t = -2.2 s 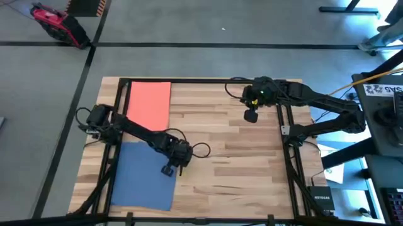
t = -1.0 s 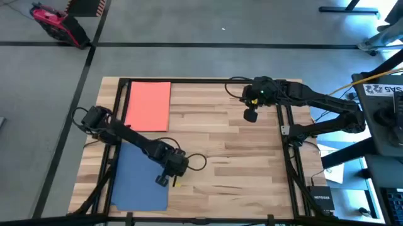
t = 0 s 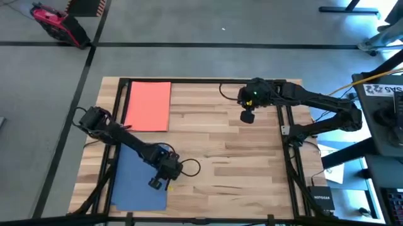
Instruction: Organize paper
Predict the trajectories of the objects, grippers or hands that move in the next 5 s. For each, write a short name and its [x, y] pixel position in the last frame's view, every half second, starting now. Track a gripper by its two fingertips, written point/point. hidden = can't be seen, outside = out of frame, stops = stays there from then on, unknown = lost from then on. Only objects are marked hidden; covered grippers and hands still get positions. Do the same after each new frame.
orange paper sheet: [148, 106] [148, 106] [148, 106] [148, 106] [148, 106] [148, 106] [148, 106] [148, 106] [148, 106] [156, 110] [179, 112]
left gripper: [166, 190]/[163, 186] [160, 192]/[158, 188] [163, 180]/[161, 177] [168, 158]/[166, 157] [169, 135]/[167, 135] [171, 112]/[168, 112] [172, 124]/[169, 122] [172, 134]/[168, 130] [168, 139]/[165, 135] [171, 140]/[167, 136] [189, 133]/[185, 132]
right gripper: [237, 102]/[238, 104] [237, 102]/[238, 104] [236, 102]/[237, 104] [232, 102]/[234, 103] [228, 102]/[229, 102] [223, 102]/[225, 100] [224, 105]/[226, 102] stops

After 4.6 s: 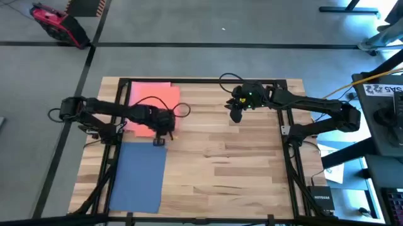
orange paper sheet: [158, 111] [184, 112] [210, 109] [214, 105] [217, 105] [218, 104] [218, 104] [224, 110] [233, 111] [236, 111] [246, 115]
left gripper: [172, 139]/[169, 136] [193, 132]/[190, 131] [208, 129]/[205, 129] [219, 123]/[217, 124] [221, 112]/[219, 113] [208, 94]/[207, 96] [200, 87]/[199, 89] [198, 86]/[197, 88] [197, 86]/[196, 88] [195, 82]/[193, 84] [192, 80]/[191, 82]
right gripper: [224, 106]/[226, 102] [224, 106]/[226, 102] [224, 106]/[226, 102] [225, 105]/[227, 102] [229, 104]/[230, 100] [224, 110]/[226, 109] [222, 118]/[224, 116] [226, 125]/[228, 124] [232, 122]/[234, 120] [228, 121]/[230, 119] [237, 126]/[239, 124]

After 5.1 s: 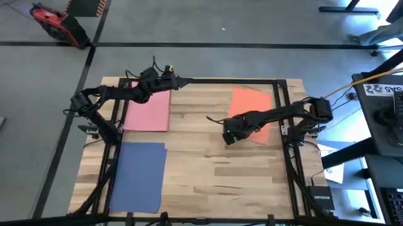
orange paper sheet: [249, 116] [250, 114] [251, 112] [252, 110] [252, 108] [253, 108] [254, 109] [256, 109] stops
left gripper: [191, 80]/[190, 82] [191, 80]/[190, 82] [191, 81]/[190, 83] [191, 81]/[190, 83] [191, 81]/[190, 83] [191, 81]/[190, 83] [191, 81]/[190, 83] [190, 81]/[188, 83] [189, 85]/[188, 87] [185, 91]/[183, 93] [166, 116]/[164, 117]
right gripper: [239, 127]/[241, 125] [244, 123]/[246, 121] [248, 119]/[250, 118] [250, 117]/[252, 115] [250, 116]/[252, 114] [249, 118]/[251, 116] [247, 122]/[249, 120] [248, 123]/[250, 121] [248, 123]/[250, 121] [242, 122]/[244, 120] [229, 119]/[230, 117]

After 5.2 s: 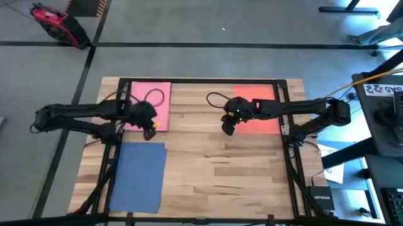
pink paper sheet: [147, 106] [147, 106] [147, 106] [148, 107] [156, 110] [175, 112] [194, 115] stops
left gripper: [156, 131]/[153, 131] [163, 137]/[160, 135] [169, 143]/[166, 139] [171, 144]/[168, 139] [173, 141]/[170, 138] [185, 131]/[183, 131] [197, 122]/[195, 124] [197, 111]/[195, 113] [185, 108]/[184, 110] [172, 108]/[171, 110] [169, 106]/[168, 108]
right gripper: [222, 119]/[224, 116] [221, 119]/[223, 116] [221, 119]/[222, 117] [221, 119]/[223, 117] [221, 119]/[223, 117] [221, 120]/[223, 118] [221, 121]/[223, 119] [214, 125]/[216, 123] [209, 126]/[211, 124] [205, 126]/[207, 124] [205, 127]/[207, 125]

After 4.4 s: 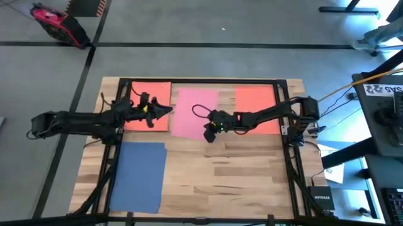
pink paper sheet: [195, 114] [195, 113] [195, 113] [193, 125] [206, 146] [216, 165] [220, 170] [220, 170] [220, 170] [223, 171] [231, 173]
left gripper: [173, 108]/[172, 110] [170, 106]/[168, 108] [166, 105]/[165, 106] [166, 105]/[164, 107] [166, 106]/[165, 108] [166, 106]/[165, 108] [166, 106]/[165, 108] stops
right gripper: [205, 126]/[207, 124] [205, 126]/[207, 125] [205, 127]/[207, 125] [205, 137]/[207, 135] [218, 155]/[220, 153] [229, 174]/[230, 171] [234, 177]/[235, 174] [227, 163]/[228, 161] [226, 166]/[227, 163] [228, 167]/[229, 164] [237, 169]/[238, 167]

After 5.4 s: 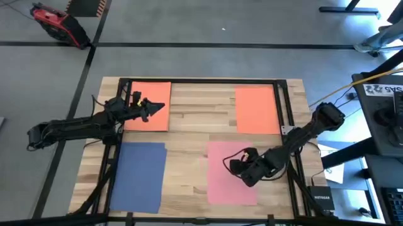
pink paper sheet: [231, 173] [231, 173] [231, 173] [233, 173] [239, 172] [245, 170] [245, 170] [251, 171] [255, 172] [257, 173] [259, 173]
right gripper: [236, 168]/[237, 165] [228, 166]/[229, 163] [230, 168]/[232, 165] [232, 168]/[234, 165] [236, 167]/[237, 165] [239, 167]/[240, 164] [236, 168]/[237, 165] [241, 169]/[242, 166] [244, 170]/[246, 168] [246, 171]/[247, 169] [247, 173]/[248, 170]

